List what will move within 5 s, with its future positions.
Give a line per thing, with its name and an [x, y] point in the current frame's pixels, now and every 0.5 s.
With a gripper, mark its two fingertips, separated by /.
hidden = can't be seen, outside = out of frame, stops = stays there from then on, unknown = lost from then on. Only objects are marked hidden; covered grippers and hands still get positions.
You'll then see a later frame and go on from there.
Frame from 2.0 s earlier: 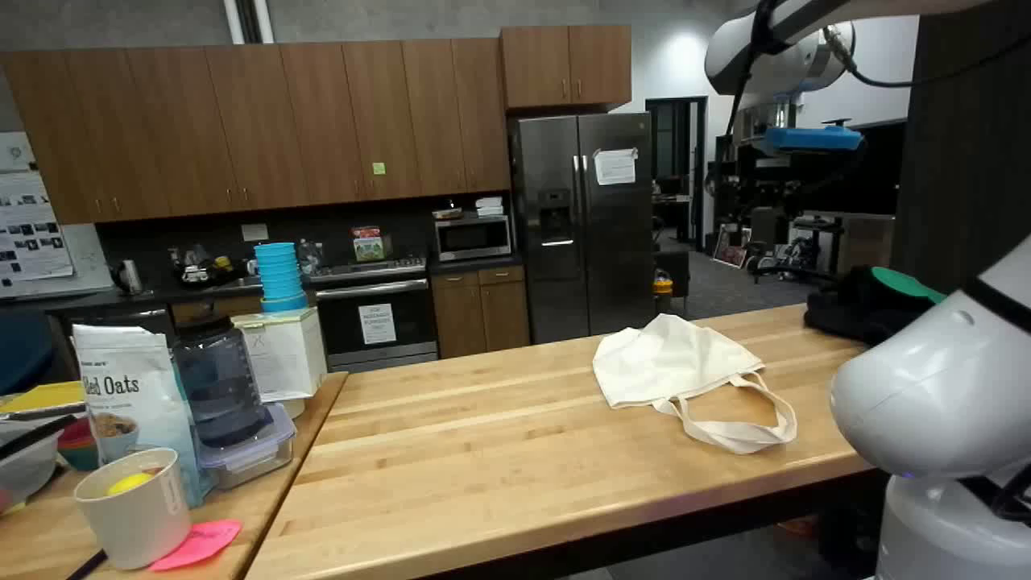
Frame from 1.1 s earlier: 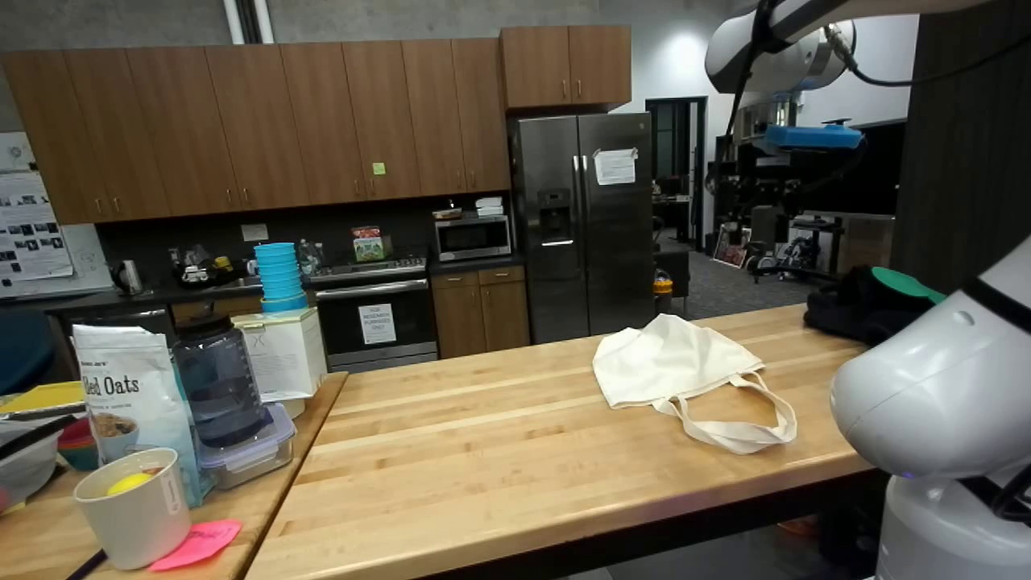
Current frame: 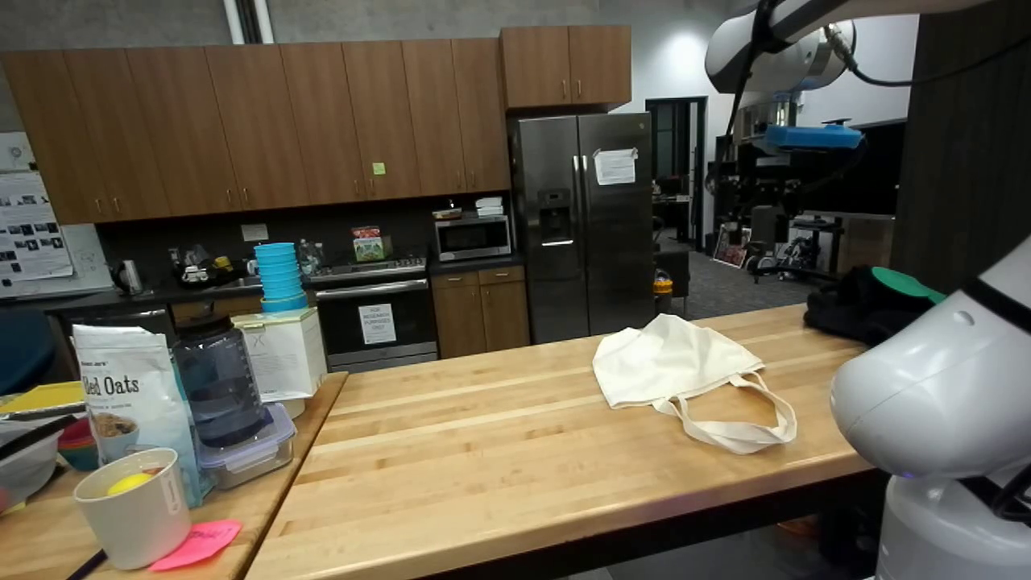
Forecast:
gripper: [779, 246]/[737, 248] [779, 246]/[737, 248] [779, 246]/[737, 248] [779, 246]/[737, 248] [779, 248]/[736, 250] [766, 258]/[725, 259] [748, 270]/[710, 269] [735, 280]/[699, 281] [698, 298]/[664, 298] [696, 322]/[662, 322] [697, 324]/[664, 325]

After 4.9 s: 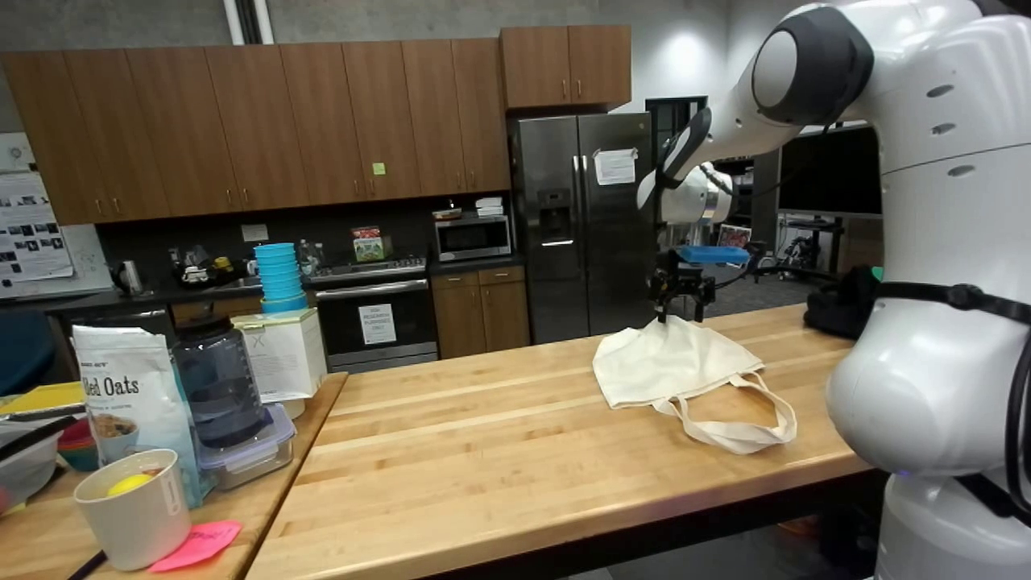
cream canvas tote bag: [683, 372] [683, 372] [683, 372] [683, 372] [683, 372] [692, 369] [702, 366] [723, 362] [725, 362] [691, 372] [633, 390]
gripper: [697, 324]/[664, 325] [697, 324]/[664, 325] [703, 323]/[670, 325] [692, 326]/[660, 328] [675, 342]/[650, 344] [675, 344]/[669, 345] [689, 337]/[687, 338] [714, 335]/[713, 335] [717, 335]/[716, 335] [679, 341]/[678, 341] [615, 360]/[613, 360]

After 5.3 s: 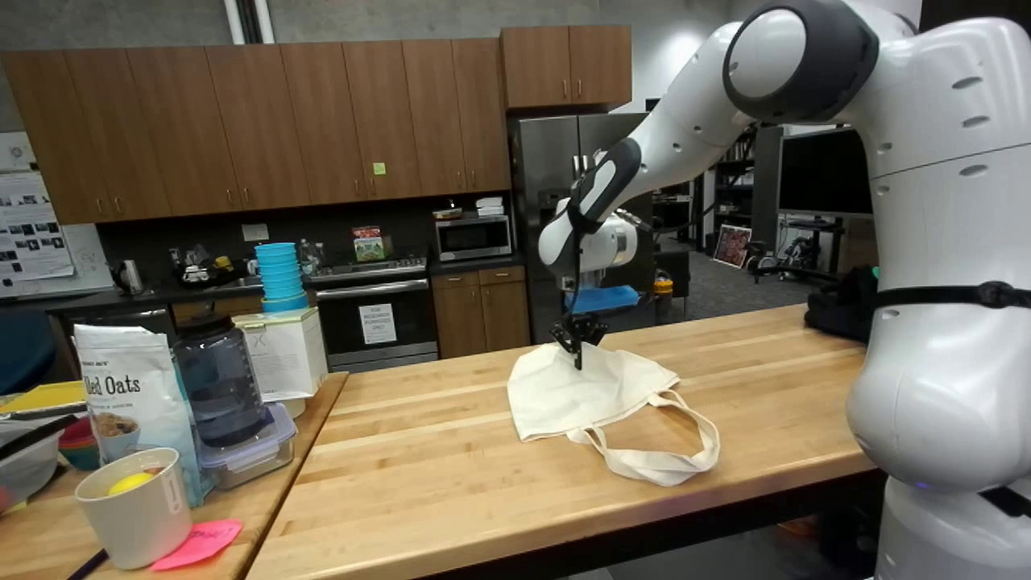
cream canvas tote bag: [599, 401] [565, 415] [558, 427] [565, 427] [574, 424] [596, 415] [627, 403] [660, 392] [690, 386] [719, 380] [731, 377]
gripper: [582, 368]/[581, 369] [545, 379]/[543, 380] [541, 391]/[539, 392] [544, 393]/[543, 393] [558, 398]/[557, 398] [581, 390]/[580, 390] [616, 383]/[614, 383] [649, 375]/[647, 375] [682, 368]/[681, 368] [708, 362]/[706, 362] [733, 362]/[731, 362]

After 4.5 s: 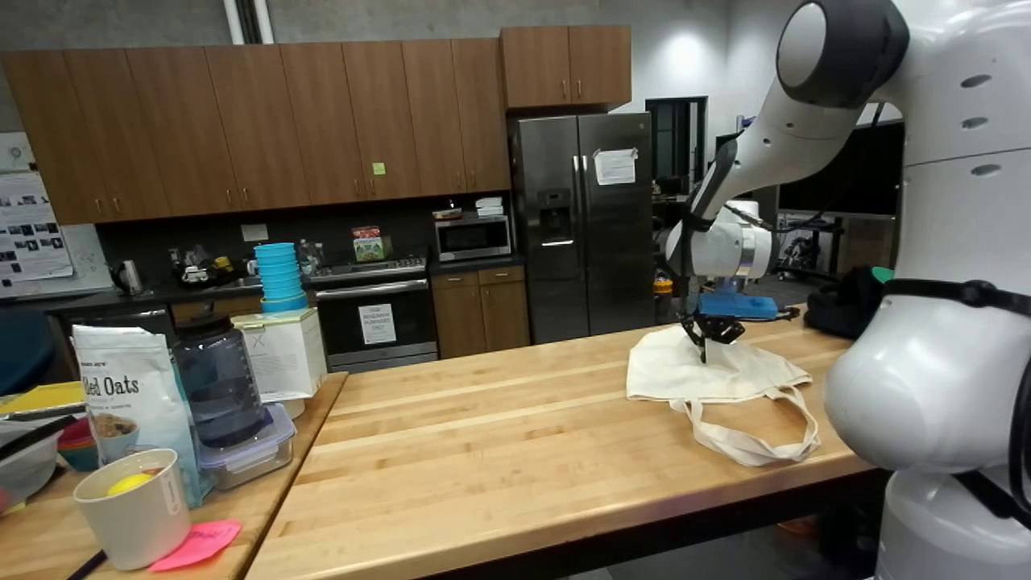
cream canvas tote bag: [719, 380] [731, 377] [743, 374] [737, 371] [715, 369] [689, 368] [660, 371] [629, 382] [598, 396] [567, 407] [547, 416]
gripper: [706, 363]/[705, 362] [731, 362]/[730, 362] [742, 359]/[741, 359] [727, 351]/[726, 351] [699, 341]/[697, 341] [675, 337]/[674, 337] [646, 339]/[645, 339] [609, 347]/[608, 348] [584, 369]/[583, 369] [552, 380]/[551, 380] [529, 391]/[527, 391]

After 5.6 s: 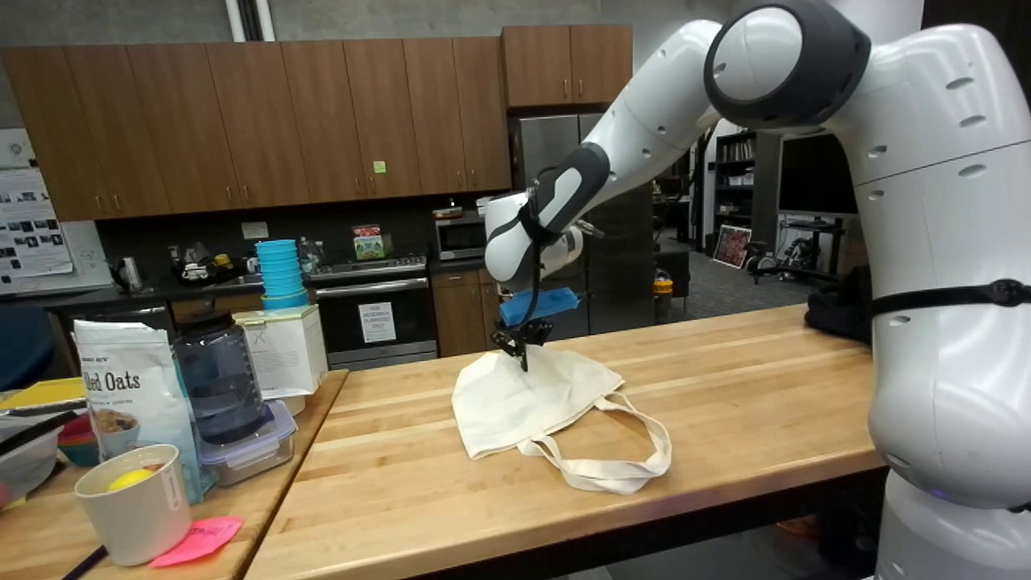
cream canvas tote bag: [541, 408] [555, 399] [564, 396] stops
gripper: [528, 370]/[526, 371] [542, 350]/[541, 350] [558, 356]/[557, 356] stops

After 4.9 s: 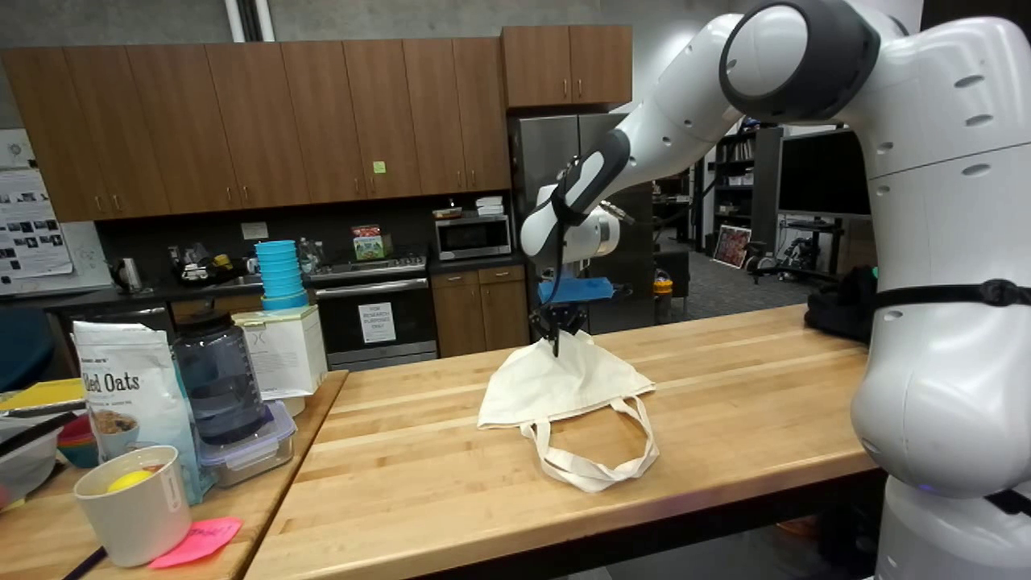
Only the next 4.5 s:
cream canvas tote bag: [565, 396] [565, 396] [565, 396] [565, 396] [565, 396] [565, 396] [564, 395] [564, 389] [565, 381] [569, 372]
gripper: [559, 356]/[557, 356] [559, 356]/[557, 356] [559, 356]/[557, 356] [559, 356]/[557, 356] [559, 356]/[557, 356] [559, 356]/[557, 356] [556, 356]/[554, 356] [557, 350]/[556, 350] [562, 342]/[560, 342] [565, 332]/[563, 332]

